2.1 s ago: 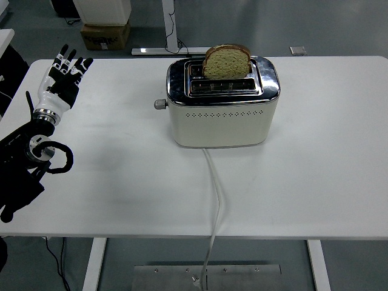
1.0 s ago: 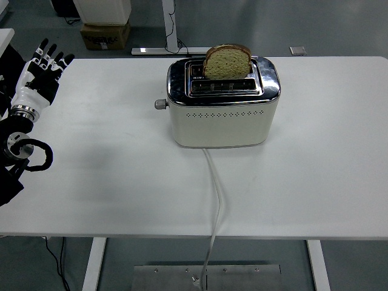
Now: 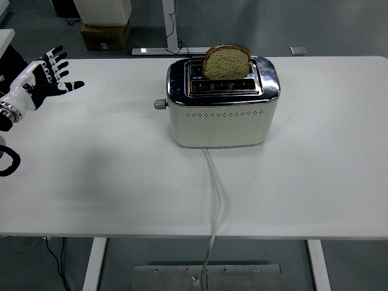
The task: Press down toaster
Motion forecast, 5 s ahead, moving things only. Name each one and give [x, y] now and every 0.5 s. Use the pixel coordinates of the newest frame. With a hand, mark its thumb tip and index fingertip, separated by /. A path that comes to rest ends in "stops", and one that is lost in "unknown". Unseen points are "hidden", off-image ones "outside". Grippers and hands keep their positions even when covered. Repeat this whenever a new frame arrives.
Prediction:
black and white robot hand: [83, 84]/[62, 47] [87, 104]/[76, 62] [99, 108]/[102, 58] [98, 126]/[110, 73] [110, 133]/[127, 80] [114, 141]/[133, 89] [122, 145]/[140, 94] [129, 149]/[148, 98] [134, 149]/[153, 99] [137, 150]/[156, 100] [139, 152]/[158, 101]

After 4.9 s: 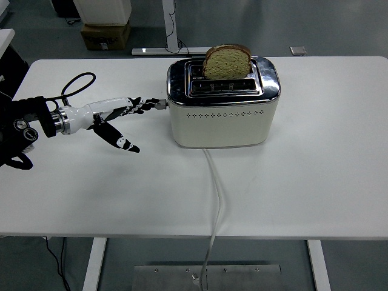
slice of bread: [227, 65] [227, 67] [227, 70] [227, 72] [227, 74] [227, 77] [227, 80] [227, 81] [227, 72] [226, 64] [225, 65]
silver toaster lever: [161, 104] [161, 105] [161, 108] [162, 109] [162, 111] [162, 113] [163, 116] [163, 119] [162, 112] [161, 104] [161, 104]
black and white robot hand: [139, 151]/[158, 101] [140, 153]/[159, 103] [142, 157]/[161, 106] [143, 158]/[161, 108] [143, 159]/[162, 110] [144, 161]/[161, 111] [145, 163]/[162, 114] [144, 166]/[160, 117] [143, 169]/[158, 122] [142, 170]/[156, 123] [130, 152]/[137, 106]

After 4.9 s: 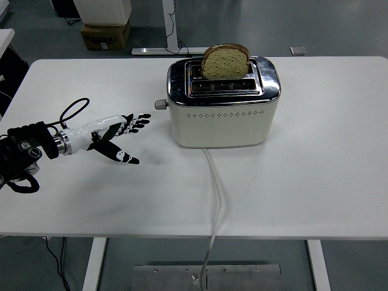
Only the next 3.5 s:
black and white robot hand: [138, 162]/[150, 116] [111, 128]/[108, 84] [100, 102]/[85, 63] [83, 82]/[62, 53] [71, 66]/[47, 45] [68, 59]/[43, 43] [78, 61]/[54, 47] [85, 61]/[62, 49]

